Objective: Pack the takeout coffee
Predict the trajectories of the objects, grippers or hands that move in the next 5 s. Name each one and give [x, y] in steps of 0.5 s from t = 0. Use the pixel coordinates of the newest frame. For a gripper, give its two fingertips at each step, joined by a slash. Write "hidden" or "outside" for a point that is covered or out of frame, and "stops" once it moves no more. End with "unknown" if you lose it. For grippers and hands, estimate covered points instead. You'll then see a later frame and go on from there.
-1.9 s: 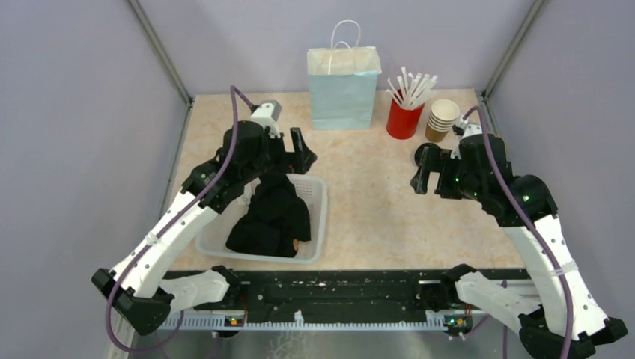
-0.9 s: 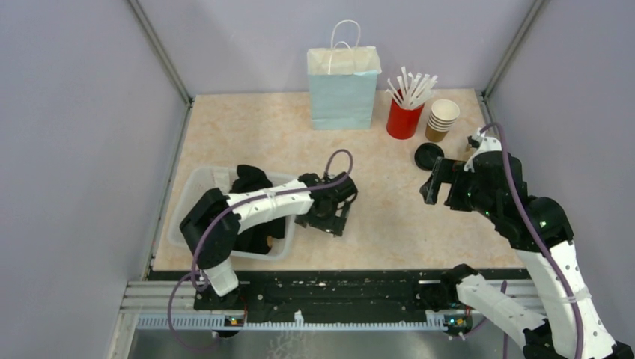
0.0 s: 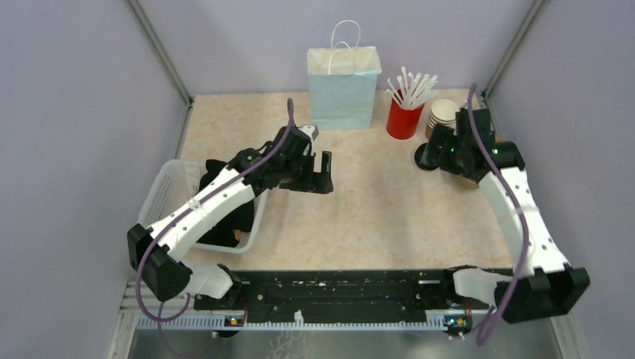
brown paper cup: [443, 115] [443, 115] [443, 115] [443, 115] [443, 114] [442, 113] [445, 113] [447, 114] [448, 111] [455, 98] [433, 125]
robot's left gripper: [304, 186]/[331, 188] [314, 173]/[338, 185] [312, 173]/[335, 187] [310, 173]/[334, 187] [311, 172]/[334, 186] [311, 172]/[334, 186] [311, 172]/[334, 186] [311, 172]/[334, 186] [310, 172]/[333, 187] [312, 169]/[335, 182] [308, 178]/[335, 183]
robot's right gripper: [424, 160]/[453, 169] [443, 112]/[463, 121] [458, 101]/[469, 105] [457, 103]/[464, 106] [456, 108]/[461, 110] [457, 110]/[460, 111] [459, 110]/[460, 110] [462, 112]/[463, 112] [465, 111]/[465, 111] [476, 96]/[476, 97] [379, 167]/[380, 167]

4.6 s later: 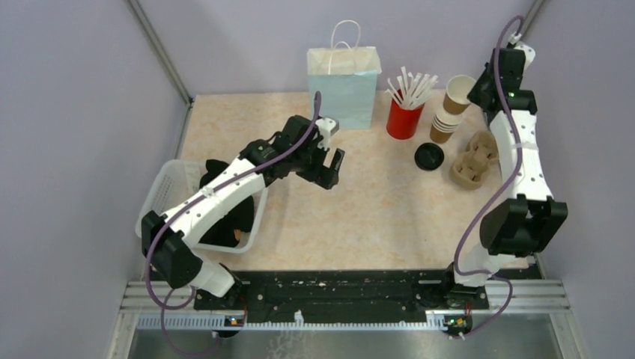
brown paper cup: [457, 94] [425, 136] [392, 178] [365, 212] stops
black cup lid: [429, 156] [429, 156] [429, 156] [429, 156] [429, 156] [429, 156] [428, 155] [428, 151] [430, 149] [399, 145] [361, 163]
robot's left gripper: [312, 168]/[337, 181] [307, 184]/[333, 188] [310, 192]/[335, 195] [310, 184]/[335, 193] [306, 181]/[330, 193] [308, 183]/[331, 196] [308, 184]/[332, 197] [308, 184]/[332, 197] [308, 184]/[332, 197] [321, 170]/[346, 177] [327, 165]/[344, 164]
robot's right gripper: [476, 95]/[476, 96] [374, 187]/[374, 187] [375, 199]/[384, 198] [423, 152]/[433, 157] [442, 147]/[449, 149] [445, 152]/[447, 152] [443, 152]/[445, 153] [444, 153]/[444, 153] [447, 148]/[448, 148] [432, 135]/[432, 135] [373, 160]/[373, 160]

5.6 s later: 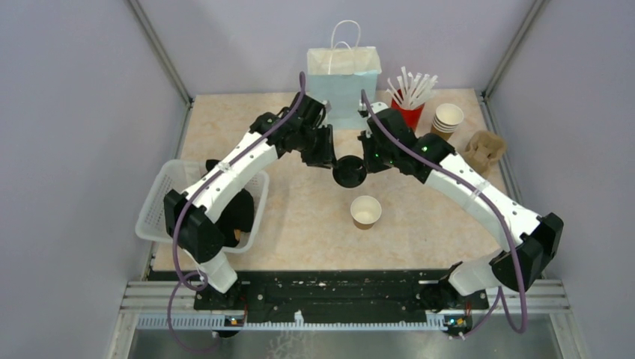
black cup lid: [349, 172] [348, 172] [347, 172] [347, 157] [346, 143] [345, 130] [341, 130] [338, 130] [344, 129] stops
robot's left gripper: [331, 166]/[337, 166] [333, 167]/[335, 167] [333, 168]/[333, 168] [328, 168]/[328, 168] [336, 163]/[336, 163] [339, 140]/[339, 140] stops
robot's right gripper: [365, 162]/[365, 162] [364, 163]/[364, 162] [362, 162]/[363, 162] [354, 159]/[373, 155] [366, 144]/[380, 149] [359, 136]/[361, 136] [346, 133]/[348, 133] [348, 131]/[347, 128] [341, 136]/[344, 134] stops

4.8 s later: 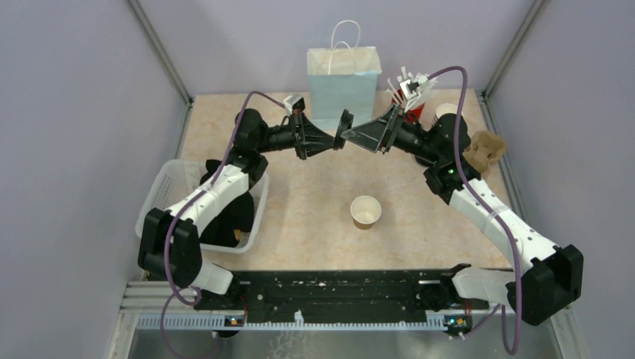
black cup lid: [343, 130] [342, 131] [343, 131] [360, 166] [369, 198] [369, 203] [367, 207] stops
robot's left gripper: [339, 141]/[339, 141] [339, 143]/[339, 143] [338, 150]/[338, 143] [303, 185]/[316, 167] [301, 190]/[318, 177] stops
robot's right gripper: [341, 132]/[345, 131] [341, 132]/[345, 131] [341, 132]/[346, 132] [362, 165]/[381, 166] [361, 199]/[385, 193] [358, 202]/[381, 195] [357, 207]/[380, 199] [356, 209]/[380, 201] stops

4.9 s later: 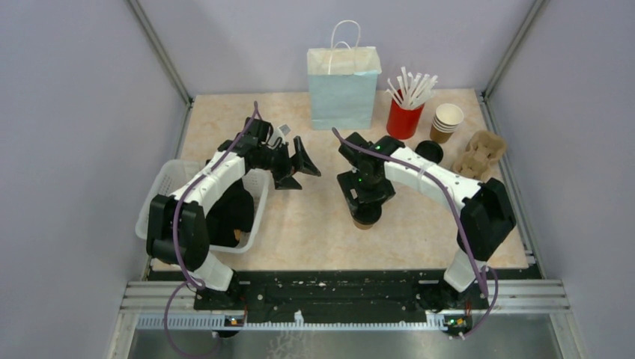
robot's left gripper: [303, 187]/[320, 174] [303, 187]/[320, 174] [340, 201]/[354, 195] [345, 202]/[351, 199] [347, 206]/[353, 203] [345, 207]/[352, 204] [344, 206]/[354, 202] [346, 211]/[354, 208] [343, 210]/[353, 207] [343, 205]/[358, 200] [346, 214]/[356, 209]
robot's right gripper: [354, 212]/[379, 203] [352, 211]/[380, 201] [376, 196]/[397, 200] [374, 206]/[384, 210] [374, 207]/[383, 210] [375, 208]/[383, 211] [377, 209]/[387, 214] [375, 214]/[381, 219] stops

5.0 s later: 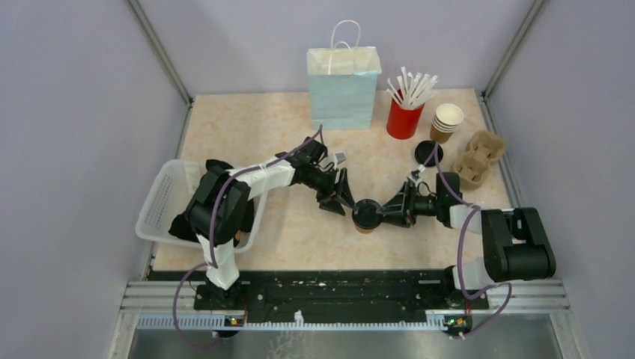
robot's left gripper: [346, 214]/[356, 209] [344, 214]/[356, 209] [346, 214]/[357, 209] [347, 213]/[357, 209] [345, 210]/[359, 206] [343, 214]/[357, 210] [344, 221]/[357, 217] [345, 221]/[356, 218] [345, 221]/[356, 218] [338, 211]/[358, 208] [311, 207]/[334, 205]
robot's right gripper: [377, 211]/[380, 219] [375, 215]/[383, 226] [370, 224]/[375, 231] [371, 220]/[378, 230] [371, 216]/[379, 227] [377, 201]/[383, 211] [376, 199]/[382, 208] [378, 197]/[385, 208] [376, 200]/[386, 211] [373, 203]/[395, 206] [356, 210]/[383, 199]

